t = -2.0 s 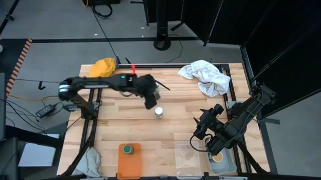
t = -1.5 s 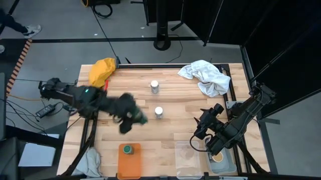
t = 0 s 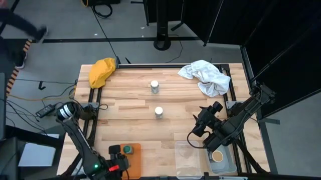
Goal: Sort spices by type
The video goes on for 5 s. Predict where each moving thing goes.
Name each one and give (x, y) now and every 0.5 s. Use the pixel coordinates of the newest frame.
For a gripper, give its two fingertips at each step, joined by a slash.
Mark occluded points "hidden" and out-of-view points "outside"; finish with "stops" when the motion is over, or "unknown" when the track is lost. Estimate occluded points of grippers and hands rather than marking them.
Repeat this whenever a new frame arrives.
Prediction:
green-capped spice jar: (126, 163) (129, 163) (132, 163) stops
robot's left gripper: (125, 160)/(126, 168) (128, 158)/(128, 167) (130, 158)/(130, 169) (129, 154)/(130, 165) (125, 127)/(128, 137) (123, 121)/(126, 132) (123, 120)/(127, 130) (123, 120)/(127, 130) (123, 119)/(127, 129) stops
robot's right gripper: (194, 115)/(200, 107) (194, 115)/(200, 107) (194, 114)/(200, 107) (192, 113)/(198, 105) (163, 110)/(168, 100) (158, 107)/(162, 96) (152, 111)/(157, 100) (153, 114)/(157, 103) (155, 117)/(158, 107) (157, 115)/(159, 109) (159, 110)/(161, 104)

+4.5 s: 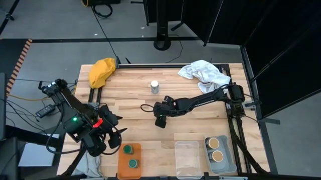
white-capped spice jar: hidden hidden (189, 136) hidden hidden (183, 150) stops
robot's right gripper: (157, 115)/(159, 109) (159, 110)/(161, 104) (184, 131)/(185, 124) (188, 152)/(188, 144) (185, 152)/(185, 144) (181, 156)/(181, 149) (181, 155)/(182, 148) (180, 156)/(181, 145) (179, 139)/(181, 129) (158, 95)/(164, 86) (150, 84)/(155, 77)

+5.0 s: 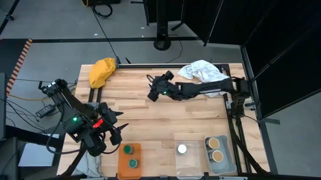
white-capped spice jar: hidden hidden hidden hidden hidden hidden hidden hidden (157, 85) (171, 110) (187, 149)
robot's right gripper: (150, 84)/(155, 77) (151, 83)/(157, 77) (151, 84)/(156, 80) (153, 83)/(154, 82) (149, 82)/(155, 75) (150, 91)/(158, 85) (151, 91)/(156, 87) (151, 92)/(155, 89) (151, 80)/(156, 77) (167, 114)/(169, 107) (183, 156)/(185, 148)

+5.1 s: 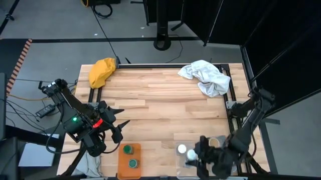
robot's left gripper: (124, 110)/(130, 120) (124, 110)/(130, 120) (124, 109)/(130, 120) (124, 108)/(130, 118) (125, 107)/(131, 116) (126, 108)/(132, 118) (127, 108)/(133, 118) (126, 106)/(132, 116) (135, 115)/(138, 128) (122, 112)/(118, 127) (111, 104)/(105, 117)
robot's right gripper: (186, 161)/(187, 153) (190, 159)/(192, 152) (189, 158)/(191, 151) (186, 159)/(188, 152) (186, 160)/(189, 151) (187, 158)/(189, 149) (196, 136)/(198, 127) (214, 104)/(214, 97) (229, 99)/(226, 90) (242, 81)/(238, 73) (250, 84)/(244, 76)

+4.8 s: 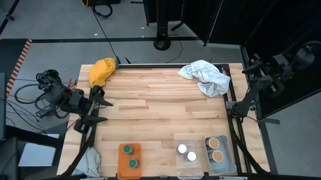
robot's left gripper: (113, 106)/(108, 119) (108, 104)/(101, 116) (112, 112)/(105, 123) (115, 116)/(107, 124) (118, 118)/(112, 127) (120, 119)/(114, 127) (112, 133)/(102, 140) (108, 141)/(98, 148) (109, 141)/(99, 148) (85, 152)/(74, 153) (73, 143)/(64, 145)
robot's right gripper: (247, 82)/(242, 74) (252, 88)/(245, 80) (238, 113)/(231, 106) (229, 123)/(221, 116) (214, 125)/(210, 118) (212, 126)/(208, 117) stops

